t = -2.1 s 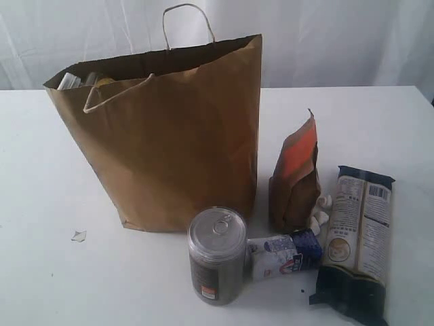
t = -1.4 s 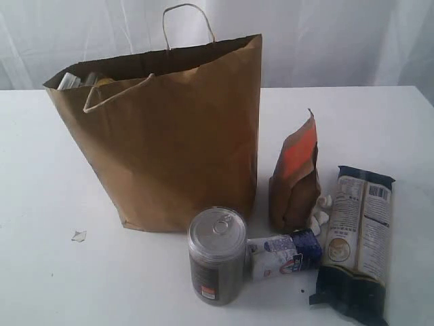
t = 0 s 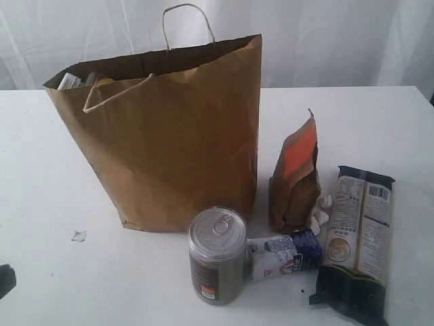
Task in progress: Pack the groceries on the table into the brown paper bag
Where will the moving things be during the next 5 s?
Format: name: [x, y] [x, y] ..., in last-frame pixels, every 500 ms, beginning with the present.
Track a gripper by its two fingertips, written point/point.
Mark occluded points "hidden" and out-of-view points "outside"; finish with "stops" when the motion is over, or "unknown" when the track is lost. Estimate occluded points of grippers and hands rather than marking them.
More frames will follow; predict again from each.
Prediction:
robot's right gripper: outside outside outside outside outside [271, 169]/[304, 161] [249, 181]/[278, 163] [252, 179]/[281, 161] [266, 120]/[300, 111] [332, 200]/[371, 179] [200, 235]/[252, 205]

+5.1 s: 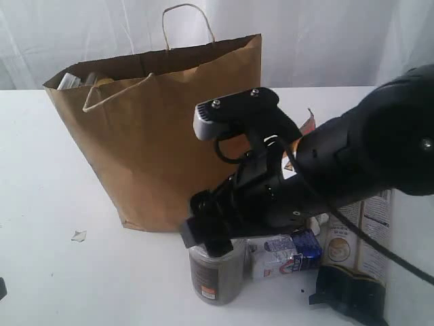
dark can with silver lid: [218, 255] [218, 255] [218, 255] [218, 255] [218, 255] [216, 234] [208, 157] [197, 56] [171, 9] [154, 15] [163, 32]
robot's right gripper: [188, 235]/[242, 210] [197, 245]/[254, 213] [188, 245]/[252, 210] [187, 265]/[247, 228] [188, 255]/[233, 228] [183, 245]/[231, 215] [186, 152]/[247, 119] outside outside outside outside

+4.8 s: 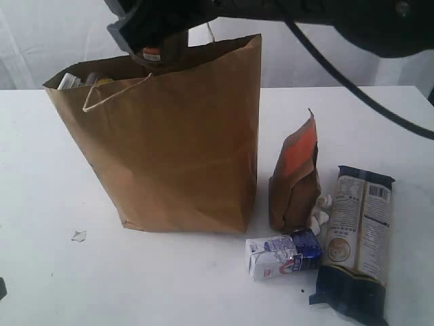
dark can with silver lid: [159, 27] [168, 39] [192, 46] [211, 61] [216, 67] [226, 73] [238, 79] [245, 83] stops
robot's right gripper: outside [141, 31]/outside [171, 32]/outside [191, 65]/[237, 31] [195, 71]/[241, 39] [191, 68]/[242, 36] [187, 60]/[241, 25] outside outside [380, 135]/outside [373, 215]/outside

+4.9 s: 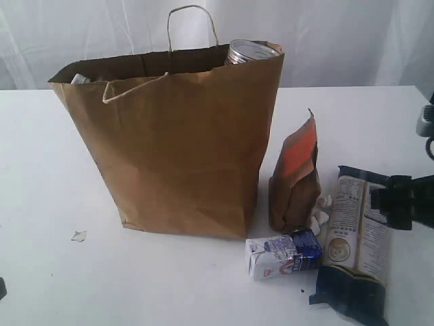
small blue and white carton: [283, 255] [283, 255] [283, 255] [283, 255] [282, 261] [283, 262] [254, 188] [208, 81] [173, 27] [173, 37] [175, 49]
robot's right gripper: [385, 204]/outside [340, 227]/[393, 201] [310, 299]/[317, 234] [283, 277]/[286, 219] [280, 291]/[280, 238] [279, 287]/[287, 257] [240, 237]/[265, 209] [199, 79]/[231, 45] [164, 8]/outside [177, 61]/[188, 24] [181, 72]/[191, 36]

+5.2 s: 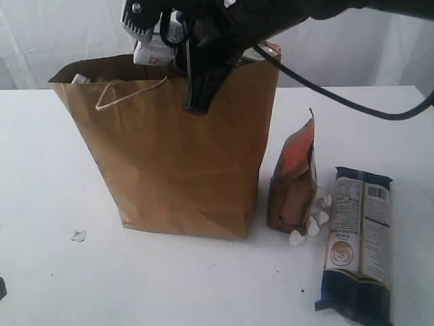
small blue and white carton: [173, 50] [166, 82] hidden hidden hidden hidden hidden hidden hidden hidden hidden
brown pouch with orange label: [294, 179] [294, 179] [294, 179] [294, 179] [294, 179] [294, 179] [294, 179] [295, 175] [303, 159] [311, 143] [330, 36]
robot's right gripper: [176, 69]/[186, 32] [170, 77]/[179, 37] [166, 76]/[178, 30] [183, 18]/outside outside [425, 24]/outside [382, 98]/outside [314, 124]/[360, 127] [295, 144]/[334, 146] [313, 129]/[314, 129] outside

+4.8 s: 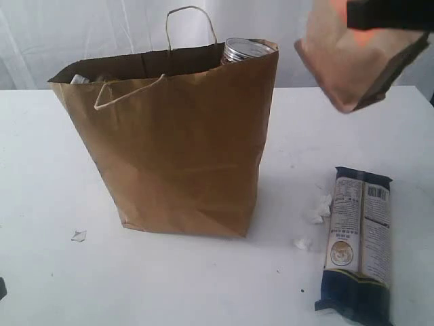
dark can with silver lid: [241, 81] [241, 81] [241, 81] [241, 82] [241, 84] [241, 85] [237, 92] hidden [245, 90] [245, 90] [240, 92]
brown pouch with orange label: [358, 42] [287, 26] [217, 10] [184, 14] [178, 31] [171, 48] [168, 72] [220, 54] [174, 58] [136, 53] [170, 95]
large brown paper bag: [175, 138] [175, 138] [175, 138] [175, 139] [174, 141] [174, 144] [170, 153] [181, 145] [179, 146] [178, 146] [182, 146]
robot's right gripper: outside outside outside outside outside [158, 33]/[159, 31] [170, 49]/[170, 48] [220, 20]/[221, 19] [158, 27]/[159, 26] [126, 22]/[127, 22] [130, 59]/[130, 58]

